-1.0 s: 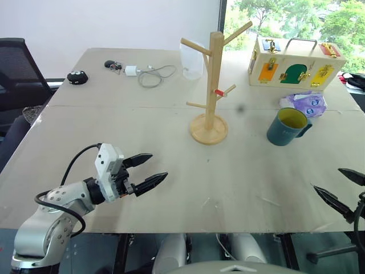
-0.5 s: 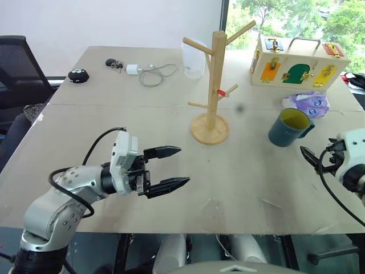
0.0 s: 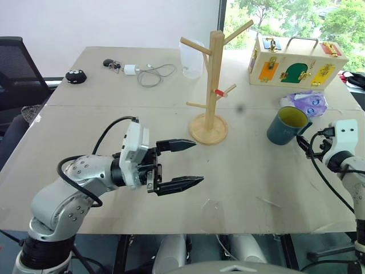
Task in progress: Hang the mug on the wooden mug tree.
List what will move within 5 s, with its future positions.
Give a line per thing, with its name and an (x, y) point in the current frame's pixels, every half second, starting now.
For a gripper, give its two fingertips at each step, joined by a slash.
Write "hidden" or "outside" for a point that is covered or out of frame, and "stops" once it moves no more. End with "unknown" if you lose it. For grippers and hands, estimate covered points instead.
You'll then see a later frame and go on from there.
teal mug with yellow-green interior: (288, 126) (282, 122) (278, 120) (275, 119) (273, 119) (271, 115) (250, 128) (211, 118) (204, 106) (208, 108) (212, 113)
left gripper: (196, 143)/(204, 178) (193, 145)/(202, 180) (190, 147)/(200, 180) (188, 148)/(198, 182) (186, 150)/(197, 183) (184, 151)/(197, 186) (163, 142)/(179, 171) (140, 142)/(155, 172) (145, 140)/(160, 170) (145, 140)/(160, 170) (145, 146)/(160, 175)
right gripper: (297, 135)/(321, 131) (291, 130)/(313, 125) (287, 126)/(303, 122) (286, 123)/(295, 120) (285, 120)/(289, 118) (284, 117)/(289, 115) (266, 119)/(269, 114) (228, 104)/(231, 99) (223, 94)/(226, 89) (228, 95)/(231, 91) (230, 103)/(233, 98)

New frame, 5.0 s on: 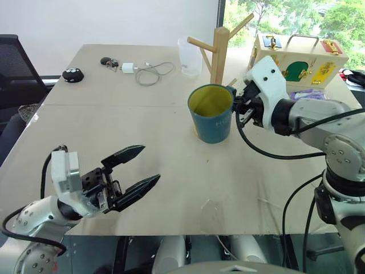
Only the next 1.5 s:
left gripper: (145, 146)/(160, 175) (148, 149)/(163, 178) (143, 153)/(157, 183) (138, 155)/(153, 184)
right gripper: (230, 103)/(233, 98) (234, 101)/(237, 96) (229, 98)/(233, 93) (226, 110)/(237, 95)

